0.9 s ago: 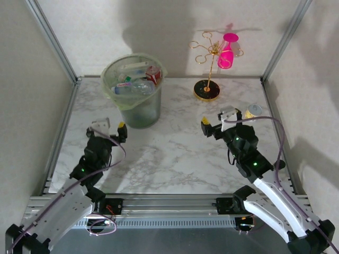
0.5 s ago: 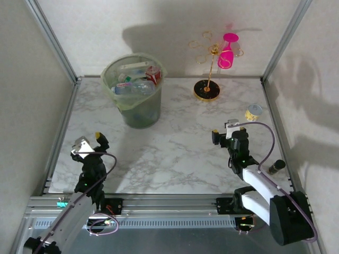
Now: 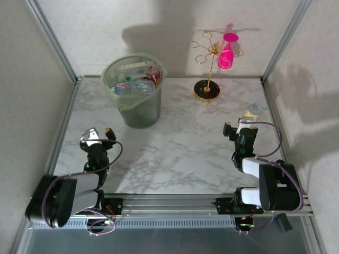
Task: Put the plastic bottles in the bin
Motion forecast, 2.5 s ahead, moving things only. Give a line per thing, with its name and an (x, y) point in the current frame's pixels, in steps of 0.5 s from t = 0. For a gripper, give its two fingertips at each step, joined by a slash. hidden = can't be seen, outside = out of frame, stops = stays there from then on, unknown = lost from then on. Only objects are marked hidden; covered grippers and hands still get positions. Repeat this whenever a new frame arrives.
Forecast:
robot's left gripper: (88, 136)/(106, 129) (96, 124)/(114, 120) (97, 124)/(115, 120) (92, 124)/(110, 118) (95, 123)/(114, 119) (96, 123)/(114, 119)

